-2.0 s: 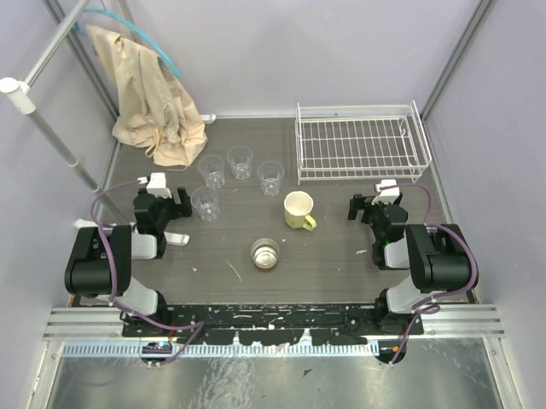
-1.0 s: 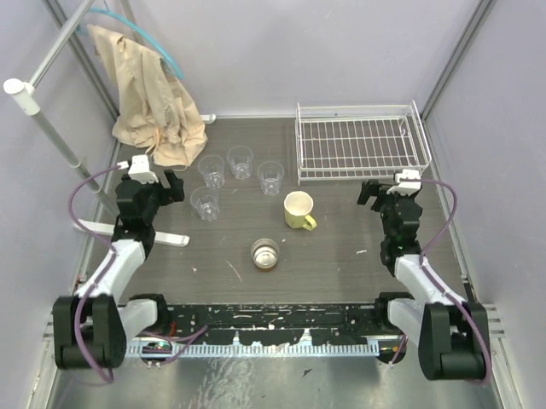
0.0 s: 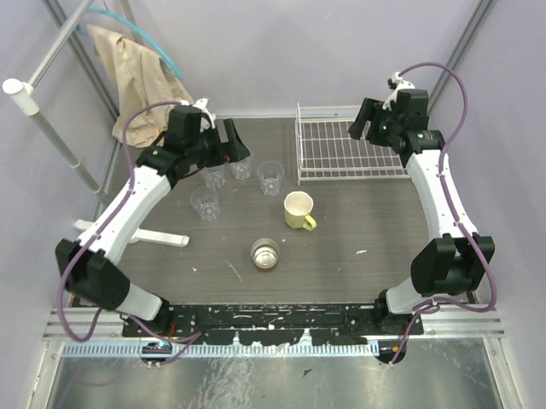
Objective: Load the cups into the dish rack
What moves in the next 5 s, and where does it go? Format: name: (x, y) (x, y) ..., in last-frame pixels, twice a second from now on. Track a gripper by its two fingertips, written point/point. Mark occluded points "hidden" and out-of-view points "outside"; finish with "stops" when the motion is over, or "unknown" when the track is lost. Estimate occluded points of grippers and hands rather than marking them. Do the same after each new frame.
clear plastic cup: (270, 177) (270, 177) (270, 177) (270, 177) (272, 181) (258, 144) (280, 113) (294, 100) (295, 100) (297, 103) (299, 106)
robot's left gripper: (223, 158)/(248, 153) (240, 174)/(257, 168) (250, 175)/(264, 171) (255, 178)/(264, 175) (259, 180)/(259, 180) (243, 151)/(243, 151) (269, 124)/(269, 124) (283, 113)/(283, 113) (286, 114)/(286, 114) (287, 118)/(287, 118) (287, 120)/(287, 120)
robot's right gripper: (350, 130)/(374, 136) (345, 129)/(368, 136) (344, 129)/(368, 136) (344, 128)/(369, 135) (344, 128)/(369, 135) (336, 130)/(355, 141) (331, 113)/(328, 132) (320, 103)/(312, 123) (318, 93)/(307, 113) (316, 92)/(306, 112) (311, 98)/(304, 116)

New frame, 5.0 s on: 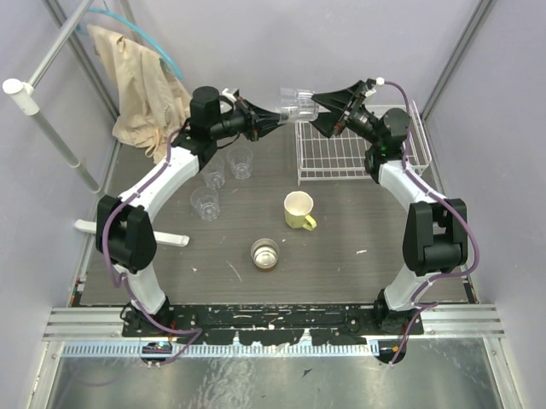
clear plastic cup: (299, 106) (298, 108) (297, 113) (324, 103) (372, 91) (390, 112) (395, 122) stops
robot's left gripper: (287, 119)/(287, 119) (287, 121)/(287, 121) (286, 132)/(287, 118) (265, 155)/(270, 137) (245, 162)/(257, 148) (236, 170)/(251, 158) (235, 176)/(250, 165) (233, 179)/(249, 167) (232, 183)/(248, 171) stops
robot's right gripper: (311, 98)/(304, 115) (307, 103)/(302, 118) (306, 107)/(304, 122) (336, 95)/(337, 110) (374, 83)/(386, 98) (387, 102)/(406, 113) (391, 114)/(410, 122) (391, 117)/(410, 125) (391, 117)/(410, 125) (390, 115)/(410, 124) (386, 115)/(411, 125)

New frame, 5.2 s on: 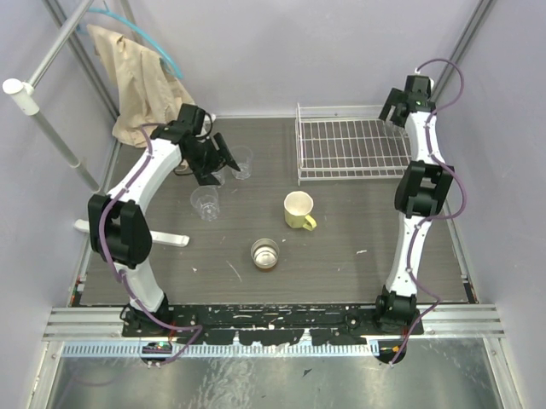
clear plastic cup: (212, 171) (212, 171) (212, 171) (212, 171) (210, 163) (217, 133) (244, 97) (257, 86) (261, 95) stops
robot's left gripper: (220, 183)/(238, 170) (203, 167)/(220, 155) (196, 176)/(207, 170) (198, 175)/(206, 171) (200, 174)/(200, 174) (200, 134)/(200, 134) (237, 105)/(237, 105) (253, 103)/(253, 103) (259, 112)/(259, 112) stops
robot's right gripper: (387, 119)/(412, 128) (397, 107)/(425, 117) (405, 107)/(433, 119) (406, 105)/(435, 118) (404, 99)/(433, 113) (359, 80)/(388, 91) (320, 88)/(330, 108) (295, 82)/(297, 106) (279, 85)/(280, 110) (272, 80)/(273, 104) (272, 80)/(272, 103)

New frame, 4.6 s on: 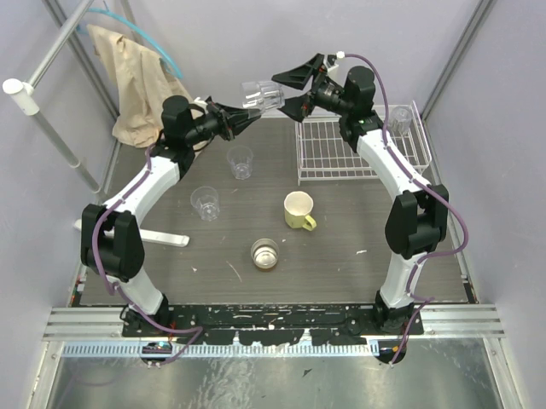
clear plastic cup: (263, 96) (263, 95) (263, 99) (311, 100) (368, 104) (401, 125) (415, 132) (412, 136) (406, 140) stops
robot's left gripper: (260, 113)/(260, 113) (260, 111)/(260, 111) (260, 118)/(259, 109) (244, 145)/(245, 126) (225, 154)/(237, 138) (221, 160)/(235, 144) (220, 162)/(233, 146) (219, 166)/(232, 150) stops
robot's right gripper: (272, 79)/(272, 104) (272, 81)/(272, 103) (271, 86)/(272, 105) (310, 86)/(311, 105) (380, 95)/(390, 112) (402, 112)/(420, 124) (412, 120)/(432, 130) (405, 128)/(425, 137) (400, 131)/(420, 139) stops

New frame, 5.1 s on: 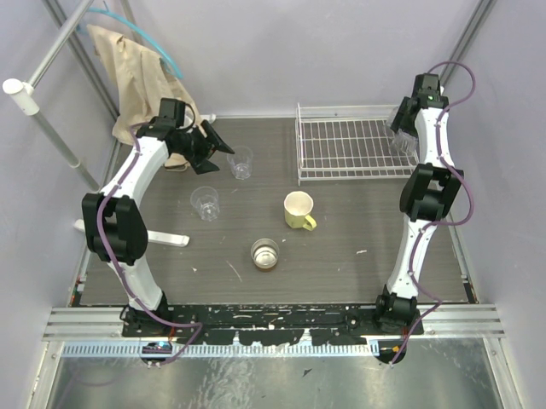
clear plastic cup: (241, 162) (241, 162) (241, 162) (241, 162) (241, 162) (240, 162) (259, 128) (270, 88) (278, 95) stops
robot's left gripper: (219, 168)/(232, 153) (219, 170)/(233, 155) (217, 169)/(232, 153) (218, 158)/(231, 147) (225, 165)/(233, 161) (228, 166)/(228, 166) (247, 142)/(247, 142) (261, 102)/(261, 102) (270, 110)/(270, 110) stops
robot's right gripper: (399, 133)/(419, 140) (394, 136)/(418, 144) (399, 131)/(425, 139) (409, 122)/(437, 134) (416, 114)/(445, 127) (417, 109)/(447, 123) (359, 93)/(386, 108) (317, 92)/(328, 114) (304, 79)/(304, 106) (295, 83)/(295, 109) (293, 84)/(293, 110)

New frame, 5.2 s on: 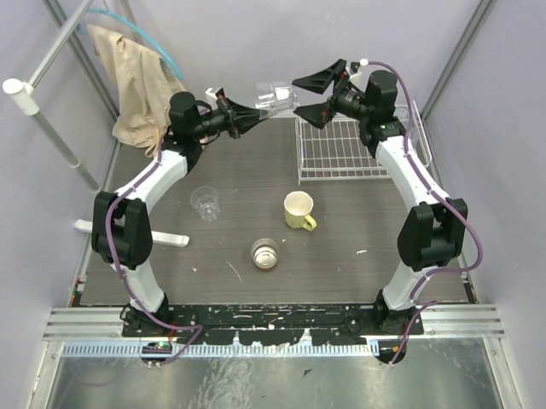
clear plastic cup: (276, 98) (277, 99) (277, 101) (280, 105) (295, 107) (339, 102) (373, 106) (381, 114) (375, 123) stops
robot's left gripper: (268, 114)/(268, 114) (268, 115)/(268, 115) (270, 118)/(270, 118) (270, 122)/(269, 115) (251, 143)/(253, 128) (238, 163)/(245, 150) stops
robot's right gripper: (293, 84)/(293, 110) (288, 89)/(288, 114) (288, 91)/(288, 111) (288, 96)/(288, 116) (302, 94)/(307, 112) (349, 82)/(361, 98) (372, 91)/(391, 102) (376, 102)/(397, 110) (372, 110)/(392, 117) (371, 115)/(390, 121) (370, 114)/(389, 120)

